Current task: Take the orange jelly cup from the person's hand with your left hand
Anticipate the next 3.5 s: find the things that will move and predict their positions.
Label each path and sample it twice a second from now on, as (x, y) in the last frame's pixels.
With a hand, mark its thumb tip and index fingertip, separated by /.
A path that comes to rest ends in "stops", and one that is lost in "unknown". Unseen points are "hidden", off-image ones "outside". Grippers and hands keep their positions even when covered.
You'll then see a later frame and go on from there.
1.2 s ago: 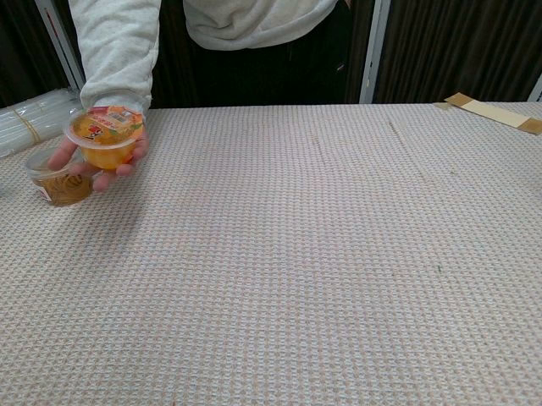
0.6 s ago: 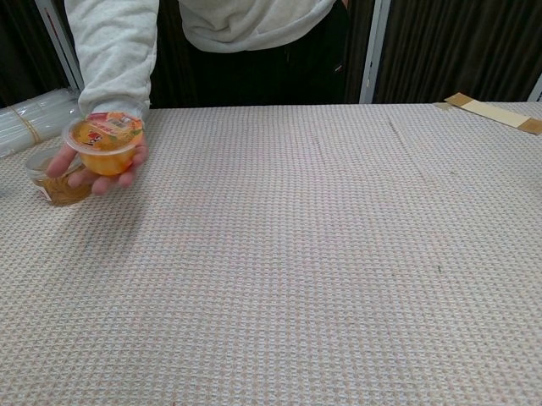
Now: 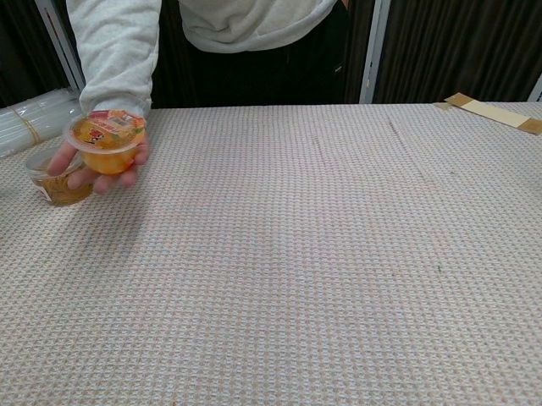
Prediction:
orange jelly cup: (106, 141) (108, 139) (114, 140) (117, 150) (129, 136) (109, 132) (51, 203) (41, 274)
left hand (five-fingered robot hand): outside (55, 155)/(88, 87) (98, 159)/(123, 102) (104, 173)/(128, 120) (121, 160)/(141, 105) (102, 161)/(129, 98) (28, 241)/(65, 165) (15, 307)/(63, 242)
hand (human hand) on the right: (52, 172)/(71, 184) (53, 170)/(72, 182) (58, 173)/(79, 184) (59, 178)/(82, 198) (65, 179)/(90, 199) (67, 172)/(94, 193) (65, 162)/(92, 184) (63, 155)/(90, 177)

